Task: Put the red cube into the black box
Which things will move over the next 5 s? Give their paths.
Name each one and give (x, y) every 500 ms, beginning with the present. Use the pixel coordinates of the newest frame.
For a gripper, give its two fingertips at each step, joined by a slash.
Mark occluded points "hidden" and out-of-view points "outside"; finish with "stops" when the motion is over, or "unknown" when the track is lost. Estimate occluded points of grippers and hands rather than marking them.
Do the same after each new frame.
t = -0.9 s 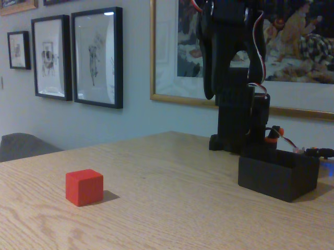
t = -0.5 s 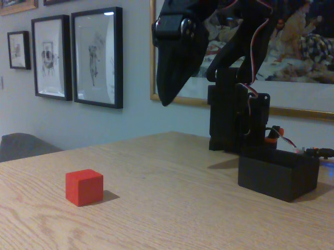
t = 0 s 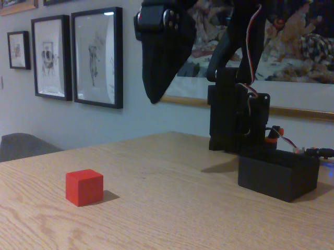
red cube: (85, 187) (85, 187) (85, 187) (85, 187) (85, 187) (85, 187) (85, 187) (85, 187) (95, 184) (142, 122) (230, 110)
black robot gripper: (153, 103)/(156, 102) (146, 121)/(148, 121) (124, 118)/(148, 124) (99, 112)/(155, 135) (82, 135)/(138, 149) (64, 158)/(122, 163) (57, 176)/(110, 174) (66, 188)/(107, 182) (82, 190)/(111, 180) (133, 124)/(153, 119) (230, 113)/(232, 110)

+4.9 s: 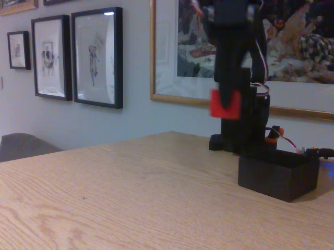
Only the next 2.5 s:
red cube: (225, 104) (247, 134) (271, 120) (287, 121) (289, 140) (283, 146)
black robot gripper: (225, 107)/(228, 104) (249, 136)/(248, 131) (279, 125)/(265, 118) (299, 127)/(277, 119) (302, 148)/(280, 137) (295, 155)/(275, 143)

